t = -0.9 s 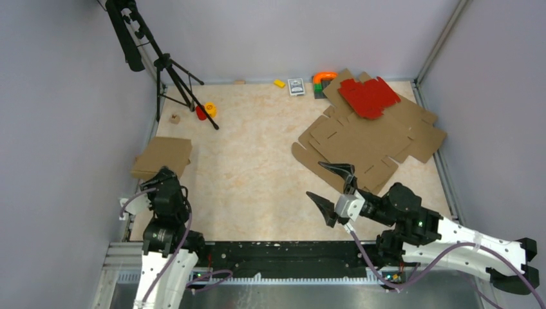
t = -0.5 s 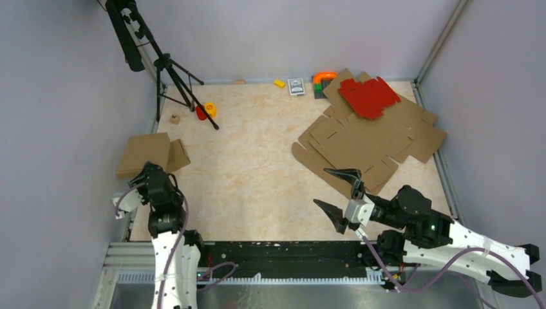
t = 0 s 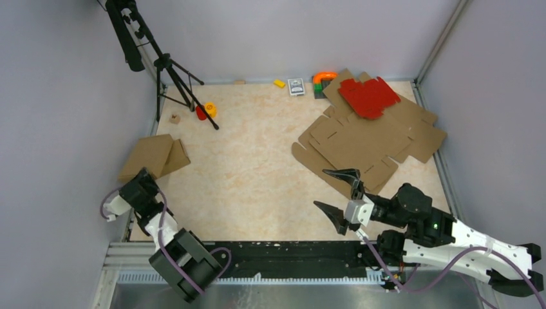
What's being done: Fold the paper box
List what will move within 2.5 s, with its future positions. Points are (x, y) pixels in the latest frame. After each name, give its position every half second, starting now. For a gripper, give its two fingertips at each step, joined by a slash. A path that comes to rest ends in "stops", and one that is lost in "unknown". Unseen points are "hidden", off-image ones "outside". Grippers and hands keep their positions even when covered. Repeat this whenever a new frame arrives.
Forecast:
robot's left gripper: (147, 174)/(143, 169) (150, 188)/(139, 167) (149, 176)/(147, 152) (195, 154)/(212, 138) (190, 155)/(214, 149) (183, 151)/(204, 145)
robot's right gripper: (313, 200)/(321, 171) (308, 201)/(314, 172) (298, 201)/(308, 172) (325, 154)/(347, 143) (352, 149)/(377, 146) (363, 157)/(384, 158)

